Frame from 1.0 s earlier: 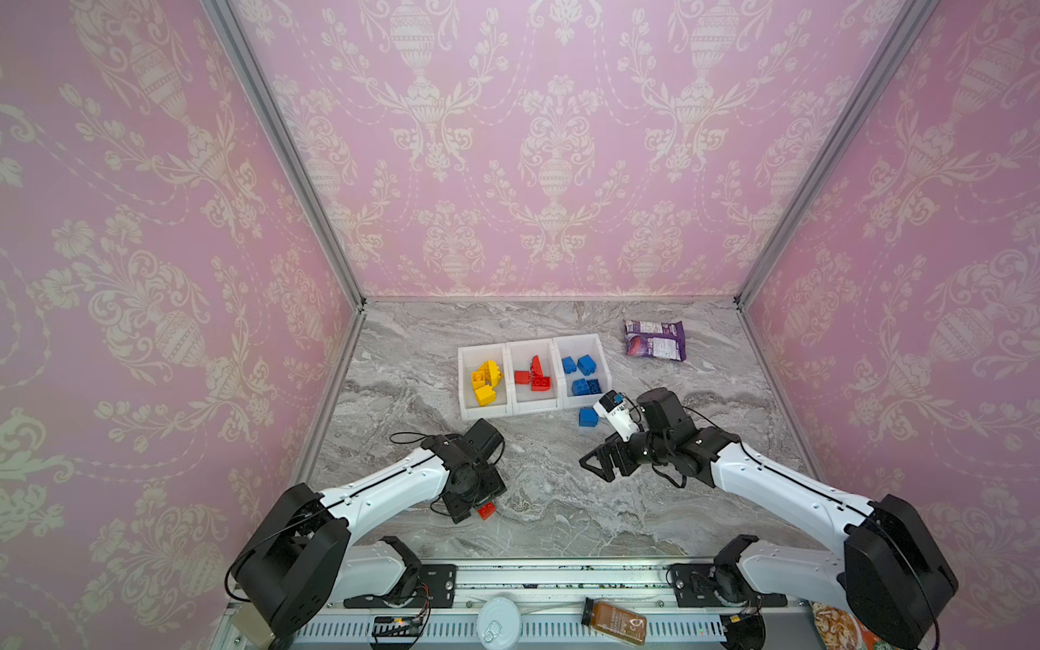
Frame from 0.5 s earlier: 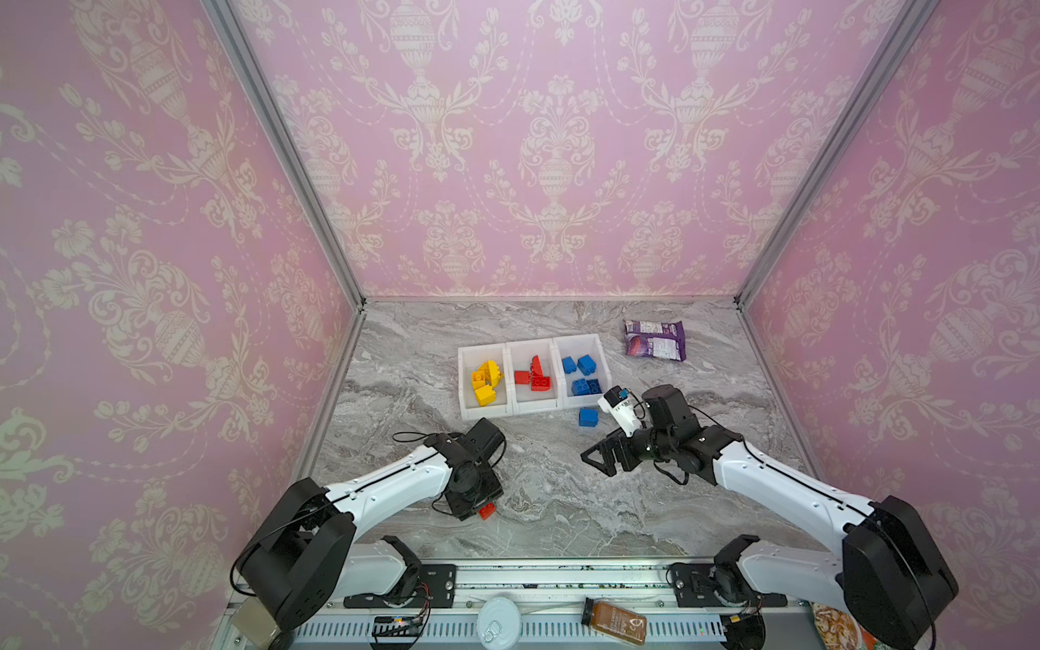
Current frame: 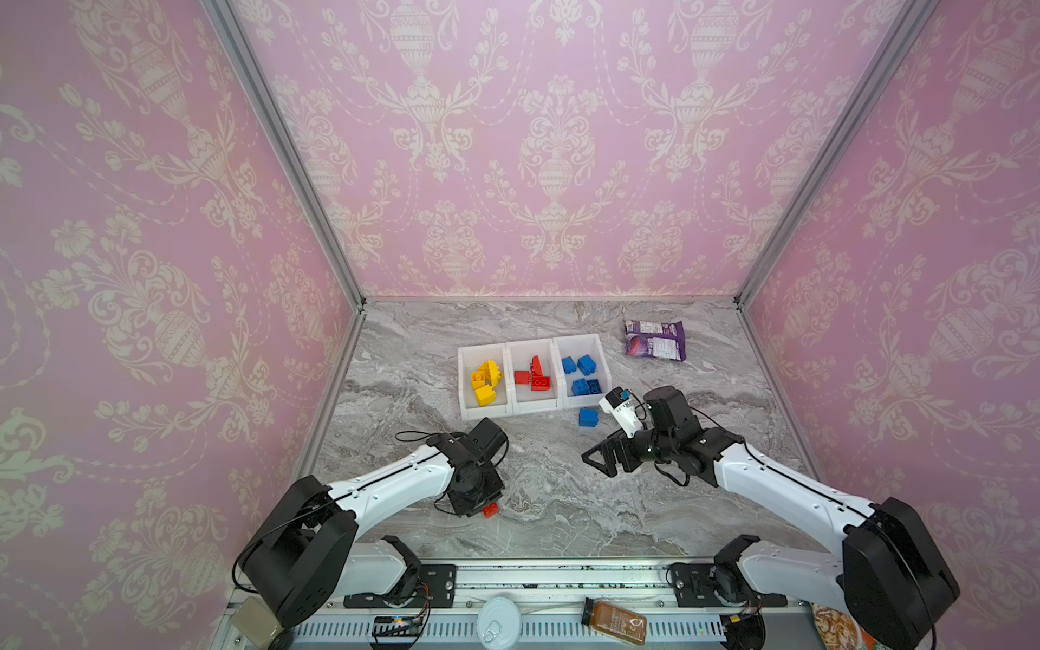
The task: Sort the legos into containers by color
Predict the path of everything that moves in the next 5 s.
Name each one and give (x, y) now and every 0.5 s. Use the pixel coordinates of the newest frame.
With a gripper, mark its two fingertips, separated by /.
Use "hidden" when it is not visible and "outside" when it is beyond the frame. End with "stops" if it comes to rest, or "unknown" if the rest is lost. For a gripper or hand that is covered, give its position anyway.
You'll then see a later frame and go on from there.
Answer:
red lego brick: (489, 509) (501, 470) hidden hidden hidden hidden hidden hidden (520, 366) stops
robot's left gripper: (482, 508)/(495, 500) (493, 466)/(506, 458) (514, 382)/(529, 380) (520, 362)/(533, 361) (516, 360)/(529, 360) (513, 359)/(533, 359) (507, 351)/(533, 350) (470, 363)/(512, 363) (417, 383)/(460, 377) (402, 387)/(445, 380) (390, 391)/(434, 381)
robot's right gripper: (583, 457)/(607, 441) (584, 456)/(609, 439) (586, 455)/(611, 440) (589, 455)/(614, 439) (589, 454)/(615, 439) (590, 455)/(616, 440) (590, 451)/(617, 436) (605, 417)/(637, 407) (632, 389)/(668, 385) (642, 387)/(678, 385) (594, 416)/(623, 408)

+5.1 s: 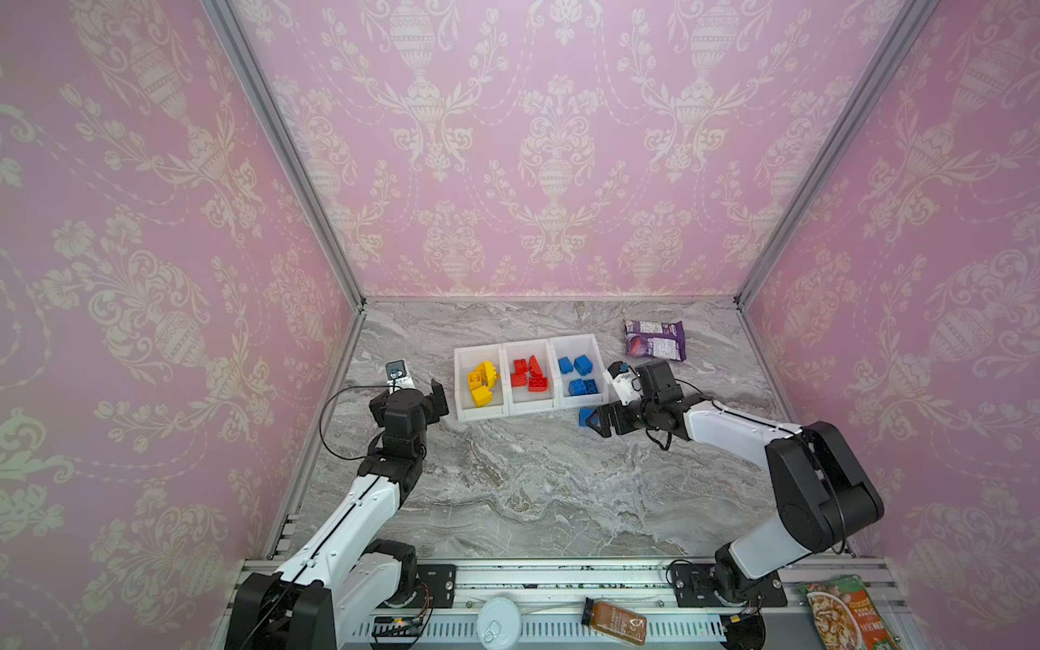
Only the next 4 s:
blue lego brick: (588, 416) hidden hidden hidden hidden hidden (588, 374) stops
robot's left gripper: (389, 392)/(433, 382) (388, 400)/(431, 388) (388, 399)/(431, 388) (389, 400)/(432, 388) (396, 407)/(438, 395) (398, 412)/(439, 400) (395, 406)/(437, 396) (383, 407)/(426, 397) (381, 403)/(422, 393)
robot's right gripper: (587, 422)/(616, 413) (573, 417)/(599, 411) (578, 417)/(595, 414) (583, 402)/(600, 398) (572, 365)/(592, 361) (579, 374)/(609, 365) (632, 385)/(670, 379) (659, 385)/(698, 385) (655, 385)/(693, 384)

